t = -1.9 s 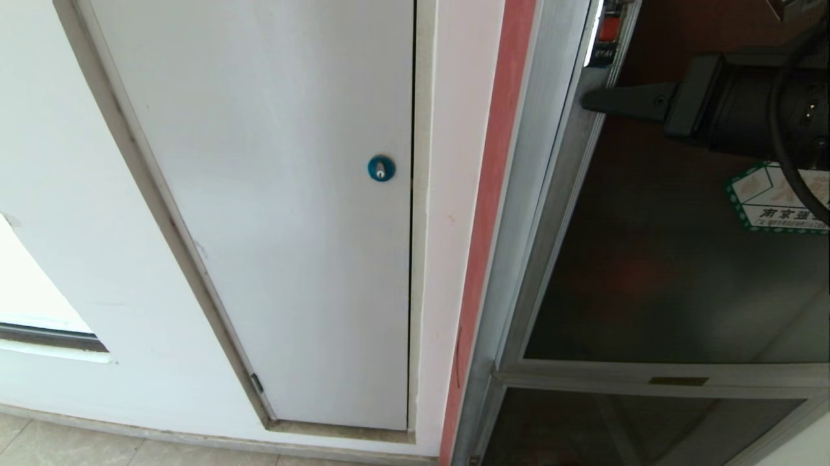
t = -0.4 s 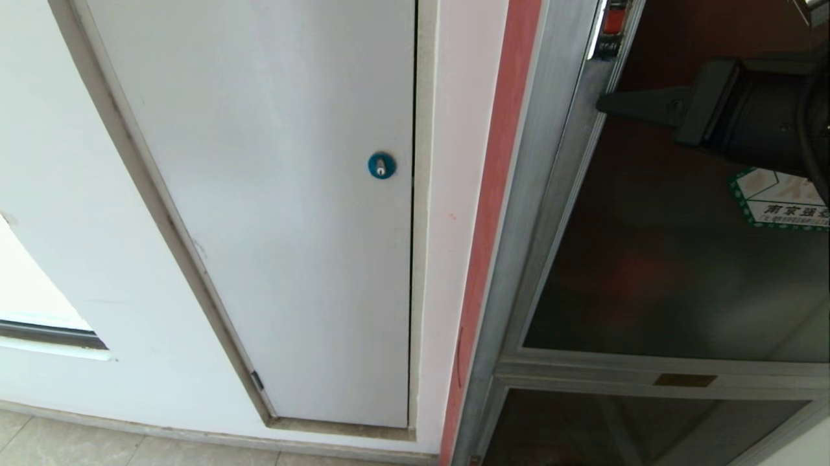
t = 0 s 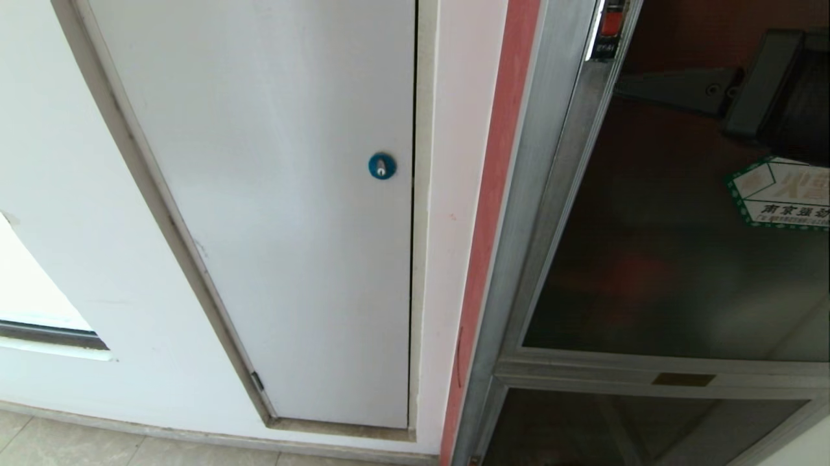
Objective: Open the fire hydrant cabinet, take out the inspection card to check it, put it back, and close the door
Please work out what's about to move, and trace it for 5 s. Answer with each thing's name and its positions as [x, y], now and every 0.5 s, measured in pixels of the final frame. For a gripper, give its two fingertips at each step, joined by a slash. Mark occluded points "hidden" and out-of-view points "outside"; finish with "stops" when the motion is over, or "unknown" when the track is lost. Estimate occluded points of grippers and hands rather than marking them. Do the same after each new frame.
robot's right gripper: [627, 79]/[628, 80] [670, 5]/[671, 6] outside outside outside outside outside outside outside outside [630, 6]/[631, 7]

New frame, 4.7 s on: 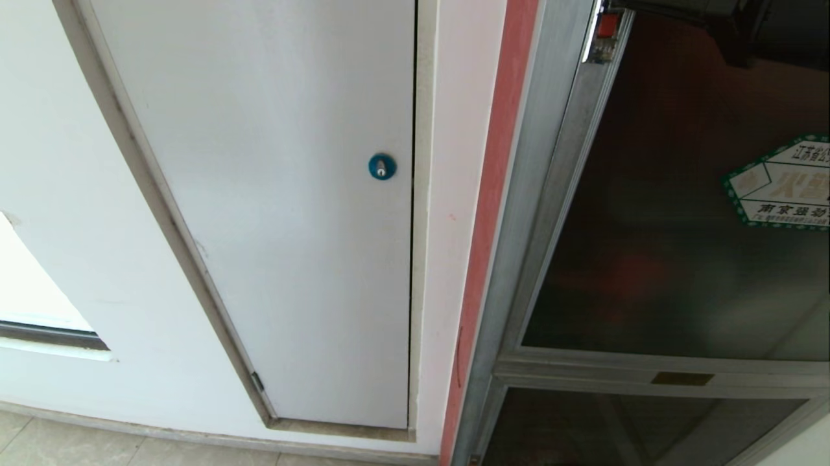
robot's right gripper: [633, 2]/[634, 3] [626, 10]/[627, 11] [622, 15]/[623, 16] [623, 22]/[624, 23] [616, 28]/[617, 29] [628, 16]/[629, 17] outside outside outside outside outside

